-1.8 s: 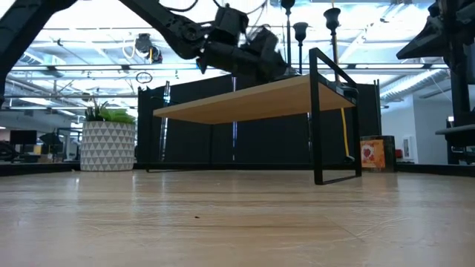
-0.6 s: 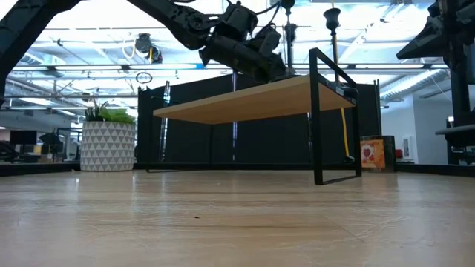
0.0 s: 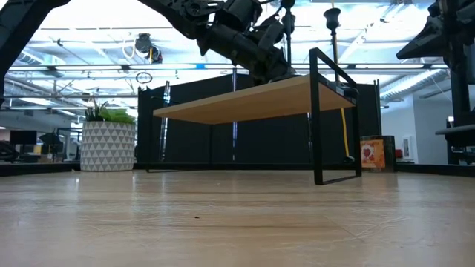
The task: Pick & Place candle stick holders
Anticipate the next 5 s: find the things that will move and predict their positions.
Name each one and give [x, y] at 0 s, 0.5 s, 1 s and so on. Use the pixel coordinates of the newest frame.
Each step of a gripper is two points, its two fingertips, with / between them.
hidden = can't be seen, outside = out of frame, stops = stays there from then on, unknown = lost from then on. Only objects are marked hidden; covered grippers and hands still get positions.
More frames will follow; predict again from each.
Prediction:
medium black candlestick holder: [335, 50] [335, 50] [335, 50] [335, 50] [335, 50] [335, 50] [334, 51] [331, 51] [327, 52] stops
robot's left gripper: [301, 83]/[302, 82] [297, 89]/[299, 86] [286, 89]/[291, 82] [263, 92]/[272, 85] [228, 87]/[236, 76] [213, 73]/[223, 61] [210, 65]/[220, 53] [210, 66]/[220, 53] [210, 66]/[220, 54] [210, 65]/[220, 53] [202, 32]/[209, 11]
robot's right gripper: [397, 59]/[397, 59] [397, 58]/[397, 58] [397, 58]/[397, 58] [397, 58]/[397, 58] [383, 72]/[383, 72] [372, 87]/[372, 87] [359, 91]/[359, 91] [353, 94]/[353, 94] [351, 94]/[351, 94] [372, 99]/[372, 99] [411, 90]/[411, 90]

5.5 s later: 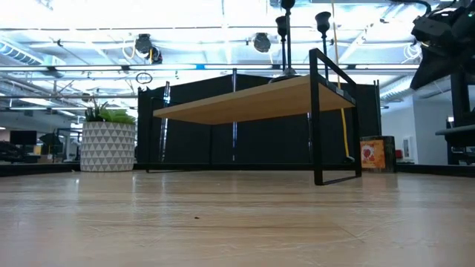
gray streaked candle jar: hidden hidden hidden hidden hidden hidden hidden hidden [1, 33] [86, 26] [179, 30]
robot's left gripper: outside [98, 2]/outside outside outside outside outside outside outside outside [85, 19]/[85, 19] [175, 22]/[175, 22]
robot's right gripper: [412, 89]/[412, 89] [412, 68]/[412, 68] [411, 68]/[411, 68] [406, 75]/[406, 75] stops

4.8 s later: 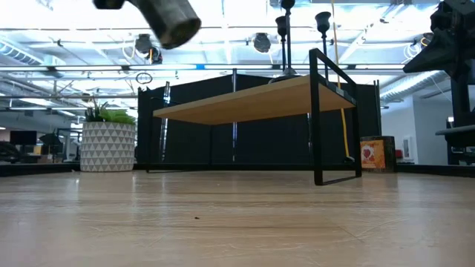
gray streaked candle jar: [171, 19] [192, 47] [213, 76] [214, 89] [215, 91] stops
robot's left gripper: [149, 15]/[149, 15] [198, 41]/[198, 41] [205, 75]/[205, 75] [203, 82]/[203, 82] [202, 85]/[202, 85] [202, 85]/[202, 85] [202, 84]/[204, 84] [197, 66]/[203, 63] [190, 4]/outside [193, 15]/[197, 9] [178, 24]/[180, 16]
robot's right gripper: [404, 72]/[404, 72] [404, 72]/[404, 72] [405, 71]/[405, 71] [406, 70]/[406, 70] [406, 70]/[406, 70] [406, 70]/[406, 70] [406, 70]/[406, 70] [400, 65]/[400, 65] [372, 62]/[372, 62] [381, 69]/[381, 69] [394, 96]/[395, 96]

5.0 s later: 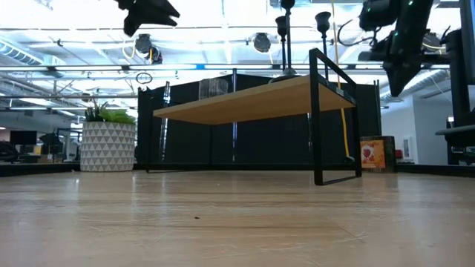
candle jar with orange label: [377, 154] [377, 154] [377, 154] [377, 154] [377, 154] [378, 143] [421, 135] [411, 108] [412, 73] [419, 37] [426, 1]
robot's left gripper: [178, 24]/[180, 16] [170, 42]/[173, 35] [170, 42]/[173, 35] [170, 42]/[173, 34] [170, 42]/[173, 34] [170, 42]/[173, 34] [170, 38]/[172, 30] [168, 29]/[168, 19] [166, 22]/[166, 11] [195, 24]/[197, 12] [200, 16]/[203, 4]
robot's right gripper: [394, 96]/[395, 96] [387, 112]/[397, 112] [385, 131]/[401, 130] [382, 146]/[395, 147] [391, 143]/[391, 143] [394, 133]/[394, 133] [430, 123]/[430, 123] [427, 107]/[427, 107] [404, 53]/[404, 53] [413, 19]/[413, 19] outside

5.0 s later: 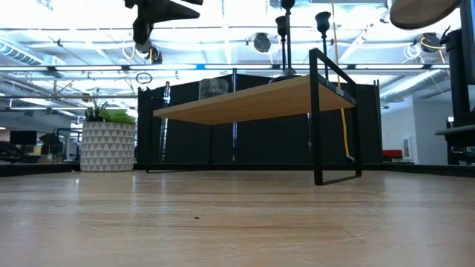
candle jar with orange label: [426, 1] [390, 0] hidden hidden hidden hidden hidden hidden [156, 2] [152, 10] [160, 25]
robot's left gripper: [200, 16]/[203, 4] outside outside outside outside outside outside outside outside [169, 12]/outside [168, 25]/[183, 10]

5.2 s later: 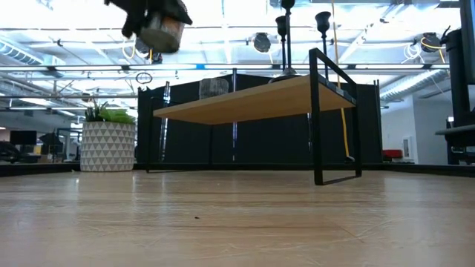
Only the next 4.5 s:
candle jar with orange label: [163, 31] [172, 67] [183, 84] [183, 88] stops
robot's left gripper: [177, 35]/[192, 20] [180, 70]/[198, 59] [187, 87]/[206, 79] [185, 93]/[207, 85] [185, 87]/[206, 80] [179, 56]/[198, 44] outside outside [147, 28]/outside [146, 37]/outside

